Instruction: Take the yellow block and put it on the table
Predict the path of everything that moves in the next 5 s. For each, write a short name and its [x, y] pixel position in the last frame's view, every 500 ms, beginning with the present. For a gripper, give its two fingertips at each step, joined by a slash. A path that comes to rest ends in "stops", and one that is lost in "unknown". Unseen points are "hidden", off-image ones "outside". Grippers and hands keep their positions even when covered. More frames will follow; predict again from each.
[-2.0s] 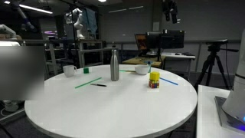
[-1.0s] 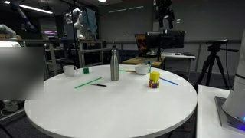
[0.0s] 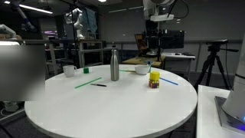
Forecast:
gripper: [158, 45]/[147, 47] [159, 52]/[149, 55] [158, 56]/[149, 59] [159, 61]/[152, 63] [162, 64]/[156, 66] [162, 67]/[156, 70] [158, 69]/[152, 71] [157, 70]/[152, 73] [156, 71]/[151, 74] [157, 72]/[152, 76] [157, 74]/[153, 76]

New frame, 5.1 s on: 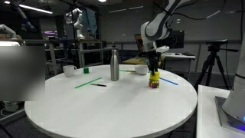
yellow block: [155, 76] [154, 74] [147, 71] [138, 68] [133, 70] [131, 74] [127, 74] [124, 74] [124, 76] [125, 80] [126, 82]
gripper: [156, 74]/[154, 76] [157, 73]/[154, 75] [148, 67]/[146, 69] [140, 65]/[137, 67] [135, 67]/[132, 69] [133, 72]/[130, 74] [129, 72]/[125, 74] [126, 72]/[122, 74] [126, 74]/[122, 76] [128, 79]/[123, 81] [129, 79]/[123, 82]

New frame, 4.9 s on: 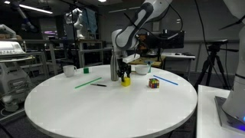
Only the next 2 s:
gripper: [128, 79]/[124, 82] [130, 75]/[122, 79] [134, 61]/[127, 65] [146, 53]/[137, 56] [152, 50]/[142, 53]

